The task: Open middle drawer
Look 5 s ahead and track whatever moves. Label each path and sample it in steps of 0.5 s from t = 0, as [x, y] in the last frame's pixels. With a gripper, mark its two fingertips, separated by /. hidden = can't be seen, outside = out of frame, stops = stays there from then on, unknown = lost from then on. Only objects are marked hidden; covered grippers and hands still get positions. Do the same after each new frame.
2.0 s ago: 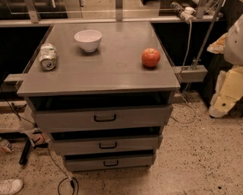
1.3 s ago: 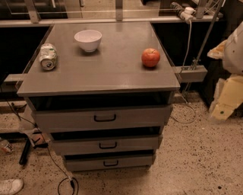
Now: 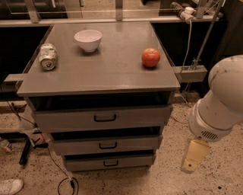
robot gripper: [186, 171]/[191, 111] [171, 182]/[180, 125] [154, 186]/[163, 133] [138, 186]/[149, 137] [131, 187]/[143, 141] [122, 182]/[136, 141] [119, 181]/[134, 142] [117, 179]/[131, 142] [117, 173]/[132, 139] [119, 167]/[134, 137] [121, 163]/[135, 135]

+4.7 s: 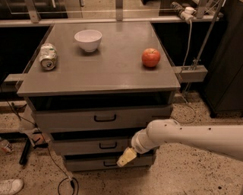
gray drawer with black handle: [107, 142] [107, 142] [107, 142] [107, 142] [107, 143] [107, 144] [107, 145] [107, 148] [107, 150] [107, 152] [107, 153]
robot gripper: [119, 165]/[134, 136] [121, 161]/[135, 135] [122, 160]/[136, 134] [122, 158]/[136, 134] [121, 160]/[135, 136] [122, 162]/[135, 138] [123, 164]/[136, 140] [124, 169]/[137, 144] [126, 174]/[139, 148] [128, 177]/[141, 151] [131, 181]/[143, 154]

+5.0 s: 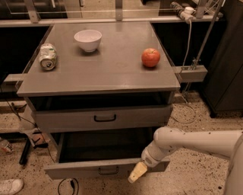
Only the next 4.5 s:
gray drawer with black handle: [107, 153] [107, 157] [107, 160] [107, 160] [107, 162] [107, 164] [107, 165] [107, 166] [107, 169] [107, 171]
robot gripper: [131, 181]/[143, 154] [134, 187]/[146, 159] [137, 192]/[150, 165] [135, 192]/[148, 163] [138, 193]/[150, 168] [138, 193]/[151, 170] [140, 193]/[153, 173] [141, 193]/[154, 175] [144, 193]/[157, 179] [147, 193]/[160, 184]

